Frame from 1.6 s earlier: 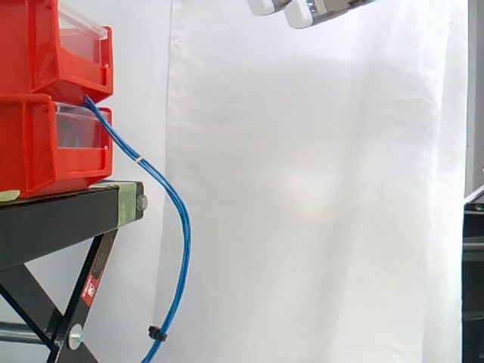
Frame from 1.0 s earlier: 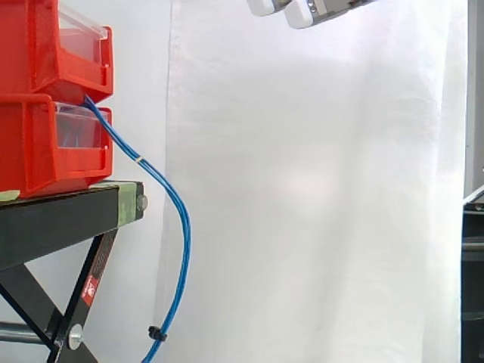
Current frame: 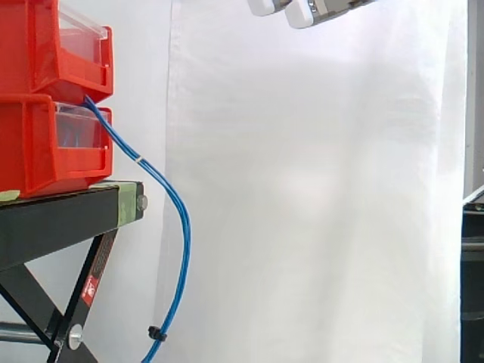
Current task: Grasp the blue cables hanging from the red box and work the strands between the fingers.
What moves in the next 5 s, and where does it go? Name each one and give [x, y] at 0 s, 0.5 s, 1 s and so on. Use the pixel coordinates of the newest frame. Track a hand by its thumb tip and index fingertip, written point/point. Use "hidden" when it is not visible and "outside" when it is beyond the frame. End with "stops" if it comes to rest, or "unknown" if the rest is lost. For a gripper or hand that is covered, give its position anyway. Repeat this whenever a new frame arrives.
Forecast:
five-fingered robot hand: outside outside outside outside outside [355, 0]/[209, 64] [340, 0]/[200, 138] [292, 8]/[177, 149] [273, 13]/[171, 144] [260, 36]/[165, 161] [235, 57]/[144, 177]

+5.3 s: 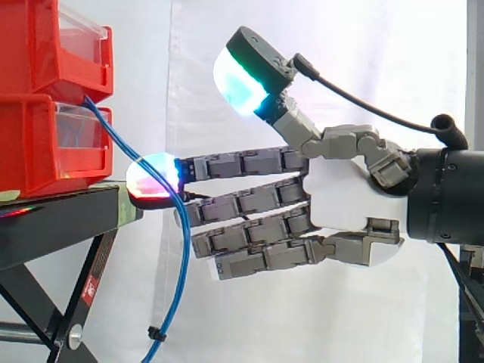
blue cable bundle: [185, 225] [185, 225] [185, 225] [185, 225] [185, 225] [185, 225] [185, 225] [185, 225] [188, 225] [200, 225] [211, 224]
five-fingered robot hand: [219, 64]/[129, 181] [202, 93]/[117, 206] [182, 131]/[103, 236] [157, 150]/[82, 255] [153, 149]/[79, 257] [148, 142]/[76, 252] [144, 136]/[74, 250] [144, 134]/[76, 260] [142, 136]/[77, 265] [139, 137]/[77, 264] [137, 138]/[76, 264]

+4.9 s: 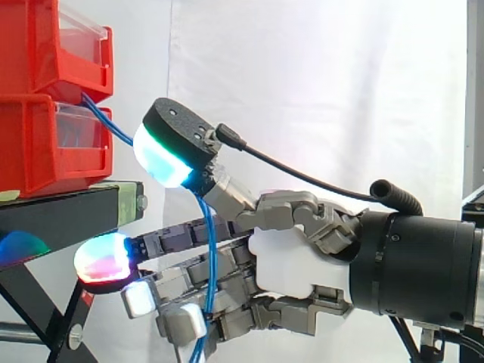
blue cable bundle: [209, 224] [219, 223] [228, 222] [234, 221] [234, 225] [232, 233] [228, 239] stops
five-fingered robot hand: [137, 138]/[76, 264] [135, 135]/[74, 264] [133, 132]/[72, 265] [132, 132]/[68, 270] [131, 141]/[66, 284] [133, 164]/[75, 306] [136, 185]/[84, 324] stops

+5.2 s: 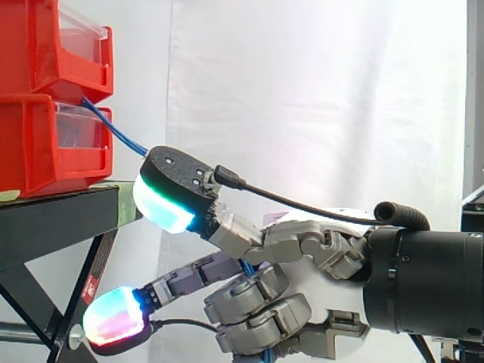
blue cable bundle: [228, 240] [228, 240] [232, 235] [238, 226] [241, 222] [245, 206] [251, 190] [258, 173] [261, 158] [259, 147] [259, 144]
five-fingered robot hand: [136, 187]/[85, 325] [136, 187]/[85, 326] [134, 176]/[84, 316] [124, 151]/[75, 292] [129, 138]/[81, 287] [144, 87]/[85, 237] [152, 67]/[96, 201] [160, 48]/[107, 164] [162, 32]/[114, 134] [156, 21]/[113, 113] [150, 33]/[118, 103]

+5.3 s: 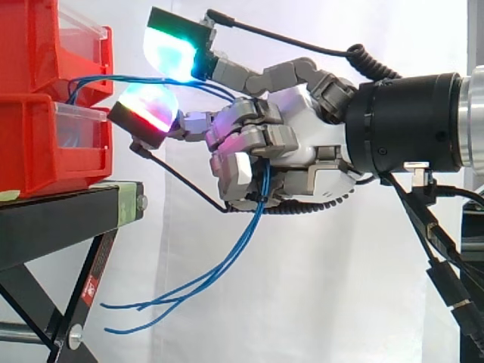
blue cable bundle: [259, 142] [261, 147] [264, 152] [265, 154] [268, 156] [262, 159] [263, 159] [268, 160] [265, 159] [264, 155] [264, 151]
five-fingered robot hand: [146, 41]/[122, 97] [146, 37]/[124, 97] [145, 34]/[126, 97] [138, 45]/[130, 101] [132, 55]/[130, 102] [132, 74]/[121, 113] [130, 70]/[121, 110] [135, 93]/[113, 129] [133, 83]/[116, 122] [134, 59]/[128, 107] [133, 40]/[139, 95]

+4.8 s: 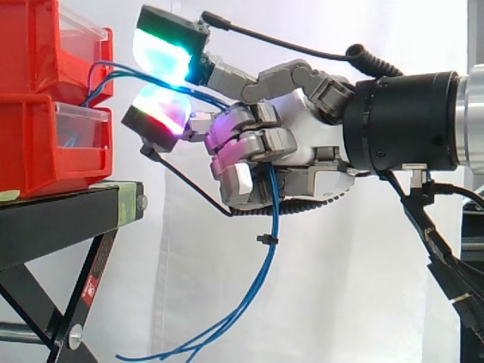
blue cable bundle: [264, 152] [263, 150] [268, 153] [268, 151] [267, 147] [262, 134] [260, 126] [262, 128] stops
five-fingered robot hand: [135, 42]/[136, 96] [130, 37]/[143, 94] [137, 45]/[103, 123] [131, 44]/[123, 101] [125, 51]/[119, 97] [117, 32]/[109, 78] [114, 18]/[104, 68] [118, 22]/[108, 75] [119, 29]/[115, 81] [119, 17]/[118, 76] [119, 15]/[119, 75]

